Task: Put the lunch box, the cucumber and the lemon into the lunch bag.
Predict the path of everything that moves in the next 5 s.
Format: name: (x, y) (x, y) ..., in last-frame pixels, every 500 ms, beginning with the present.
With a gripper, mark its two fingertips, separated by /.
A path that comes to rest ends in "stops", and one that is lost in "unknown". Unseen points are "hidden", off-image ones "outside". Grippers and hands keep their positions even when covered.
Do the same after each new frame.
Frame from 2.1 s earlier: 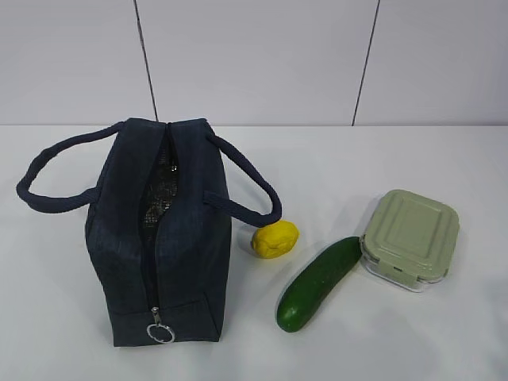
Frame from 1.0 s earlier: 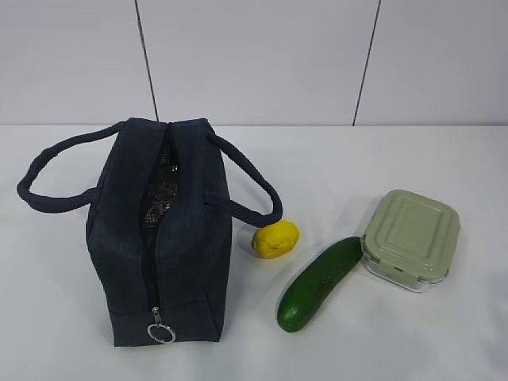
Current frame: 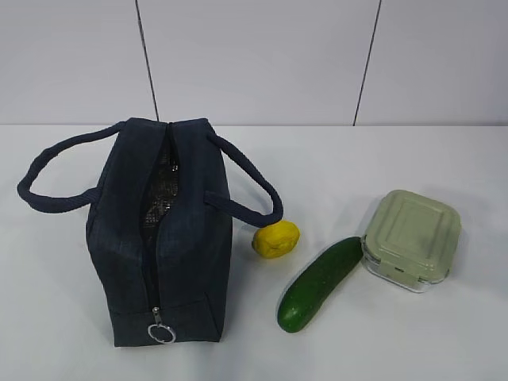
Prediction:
robot's right gripper: outside (499, 241)/outside (465, 197)/(504, 220) (501, 196)/outside (481, 227)/(506, 250) (480, 231)/(506, 253) (478, 221)/outside (465, 230)/(496, 261) (447, 228)/(473, 257) (435, 240)/(459, 267) (432, 232)/(455, 257)

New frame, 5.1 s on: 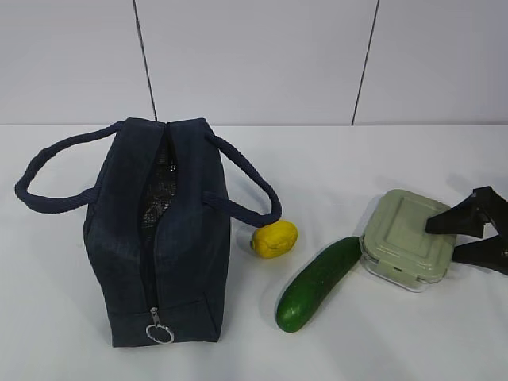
green-lidded lunch box: (410, 240) (407, 240) (405, 239) (401, 237) (397, 235) (397, 235) (395, 234) (395, 234) (393, 234) (389, 233) (381, 231)
robot's right gripper: (432, 232)/(454, 256) (425, 237)/(445, 263) (424, 233)/(444, 260) (422, 215)/(439, 244) (421, 232)/(440, 258) (410, 230)/(429, 256) (408, 230)/(427, 256) (410, 229)/(430, 255) (403, 234)/(420, 262) (401, 234)/(417, 262) (402, 234)/(413, 254)

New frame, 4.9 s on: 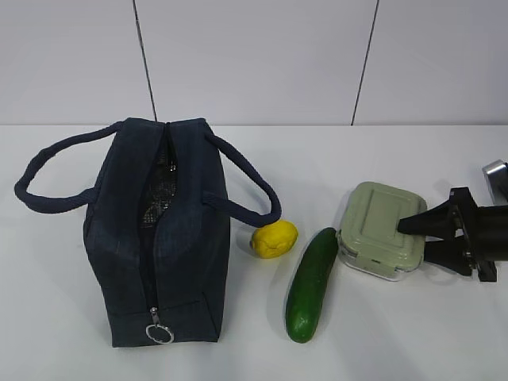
green-lidded lunch box: (382, 231) (381, 233) (380, 235) (379, 237) (378, 241) (379, 238) (379, 240) (379, 241) (381, 239) (384, 210) (378, 177)
robot's right gripper: (402, 234)/(413, 255) (401, 234)/(411, 253) (400, 235)/(410, 251) (399, 238)/(408, 254) (398, 241)/(407, 257) (398, 238)/(407, 254) (399, 240)/(408, 257) (399, 238)/(408, 255) (400, 239)/(410, 256) (410, 211)/(420, 227) (405, 179)/(415, 197)

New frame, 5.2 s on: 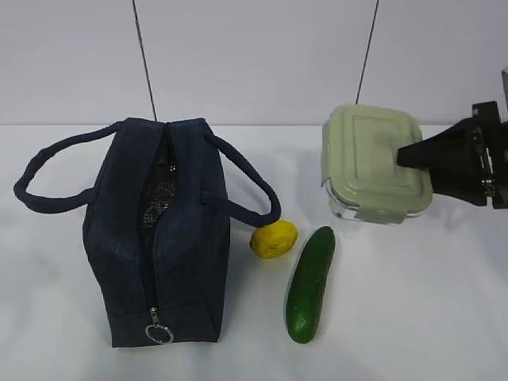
green-lidded lunch box: (376, 164) (313, 120) (263, 95) (225, 110) (197, 125) (184, 134) (203, 153) (227, 188) (219, 183) (215, 176) (213, 184)
navy lunch bag: (158, 232) (158, 232) (158, 232) (159, 232) (158, 233) (155, 235) (161, 234) (172, 228) (160, 224) (172, 213) (188, 210)
robot's left gripper: outside outside (42, 165)/(63, 155) (115, 181)/(136, 175) (127, 182)/(130, 182) (127, 186)/(128, 186) (130, 187)/(130, 187) (138, 174)/(138, 174) (152, 163)/(152, 163) (179, 147)/(179, 147) (200, 149)/(200, 149)
robot's right gripper: (397, 162)/(406, 181) (337, 119)/(345, 140) (291, 89)/(300, 112) (255, 103)/(265, 126) (239, 111)/(251, 134) (211, 123)/(224, 147) (226, 146)/(243, 164) (244, 180)/(263, 191) (236, 187)/(254, 201) (220, 159)/(237, 175) (220, 173)/(238, 188)

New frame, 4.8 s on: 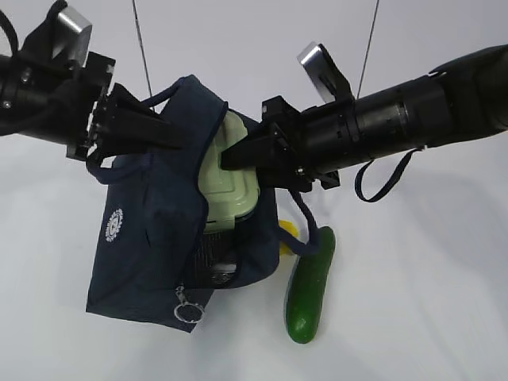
green-lidded lunch box: (214, 172) (211, 201) (212, 205) (212, 203) (214, 205) (213, 214) (207, 232) (201, 235) (188, 235) (166, 235) (145, 234)
green cucumber: (310, 284) (328, 286) (347, 293) (351, 294) (350, 293) (348, 293) (348, 293) (345, 292) stops
navy lunch bag: (184, 206) (194, 216) (197, 221) (197, 221) (197, 222) (194, 223) (190, 225) (182, 226) (171, 228) (155, 231) (139, 234)
robot's left gripper: (185, 145)/(185, 145) (203, 155)/(203, 155) (205, 162)/(205, 162) (205, 162)/(205, 162) (205, 161)/(205, 161) (205, 161)/(206, 161) (205, 161)/(206, 161) (189, 163)/(189, 163) (179, 176)/(180, 176) (158, 185)/(158, 184) (114, 197)/(115, 196)
robot's right gripper: (223, 163)/(241, 178) (219, 190)/(237, 203) (221, 198)/(238, 210) (222, 194)/(241, 207) (224, 201)/(242, 214) (225, 201)/(244, 214) (219, 196)/(238, 211) (226, 185)/(241, 202) (250, 134)/(261, 152) (284, 174)/(298, 179) (362, 199)/(386, 198)

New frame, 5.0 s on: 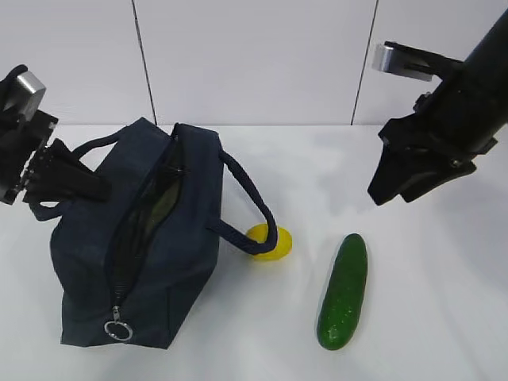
green cucumber: (343, 291) (343, 291) (343, 291) (343, 291) (343, 291) (345, 293) (346, 294) (349, 299) (329, 276) (257, 197) (196, 138)
navy lunch bag: (138, 234) (130, 236) (121, 239) stops
robot's left gripper: (111, 198)/(111, 198) (94, 212)/(94, 211) (92, 211)/(93, 211) (92, 212)/(93, 211) (92, 212)/(93, 211) (92, 212)/(93, 211) (92, 212)/(93, 211) (92, 212)/(93, 211) (92, 212)/(93, 211) (92, 207)/(93, 206) (92, 205)/(93, 204)
robot's right gripper: (370, 199)/(394, 198) (391, 205)/(424, 200) (373, 202)/(409, 205) (364, 252)/(400, 262) (341, 259)/(383, 271) (331, 277)/(372, 289) (320, 276)/(359, 287) (330, 289)/(359, 297) (320, 291)/(348, 295) (225, 181)/(249, 195) (154, 115)/(176, 139)

